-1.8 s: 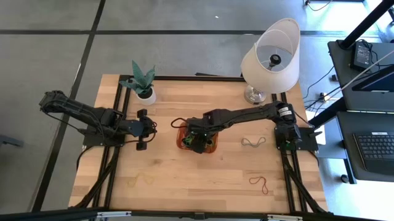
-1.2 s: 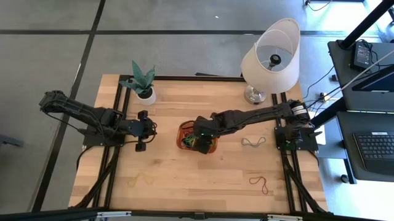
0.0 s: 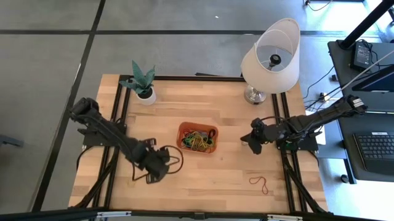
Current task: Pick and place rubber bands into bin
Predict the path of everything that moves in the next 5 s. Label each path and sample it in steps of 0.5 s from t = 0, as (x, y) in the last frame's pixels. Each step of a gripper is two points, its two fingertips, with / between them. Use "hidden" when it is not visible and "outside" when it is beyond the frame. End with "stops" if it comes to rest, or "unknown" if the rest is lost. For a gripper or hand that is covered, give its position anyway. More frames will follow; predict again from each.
yellow rubber band: (140, 180) hidden hidden hidden hidden hidden hidden (197, 135) stops
robot's left gripper: (158, 162)/(158, 162) (144, 172)/(145, 175) (135, 175)/(139, 179) (136, 178)/(139, 180) (138, 179)/(138, 179) (146, 167)/(146, 167) (175, 138)/(175, 138) (194, 121)/(194, 121) (197, 130)/(197, 131) (197, 126)/(198, 130) (195, 128)/(195, 131)

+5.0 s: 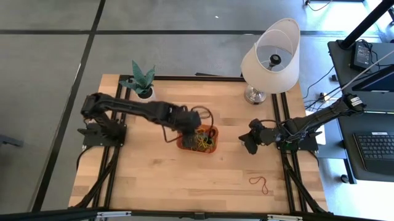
robot's left gripper: (195, 128)/(195, 131) (180, 148)/(180, 148) (166, 137)/(166, 138) (164, 132)/(164, 132) (159, 129)/(159, 129) (155, 125)/(155, 125) stops
robot's right gripper: (239, 139)/(239, 139) (241, 148)/(241, 148) (260, 174)/(260, 173) (263, 182)/(267, 179) (264, 182)/(270, 180) (265, 182)/(266, 182) (266, 178)/(266, 178) (262, 175)/(262, 175) (247, 167)/(247, 167) (218, 138)/(218, 138) (206, 139)/(206, 139)

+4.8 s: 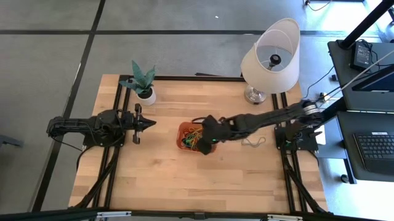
grey rubber band: (253, 142) (253, 142) (253, 142) (253, 142) (253, 142) (253, 142) (253, 142) hidden hidden (235, 135) hidden
robot's right gripper: (204, 136)/(204, 136) (208, 141)/(208, 141) (207, 140)/(210, 138) (211, 129)/(214, 126) (239, 130)/(241, 128) (253, 144)/(254, 140) (250, 147)/(251, 140) (251, 149)/(254, 141) (250, 144)/(250, 144) (233, 130)/(233, 130) (195, 124)/(195, 124)

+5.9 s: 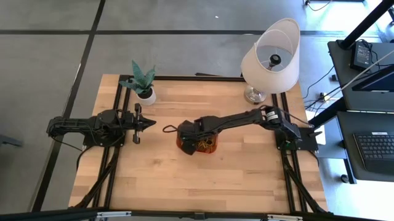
robot's right gripper: (191, 139)/(192, 137) (193, 132)/(195, 128) (212, 128)/(213, 127) (235, 135)/(235, 135) (247, 133)/(247, 133) (251, 128)/(251, 128) (252, 125)/(252, 125) (248, 134)/(248, 134) stops

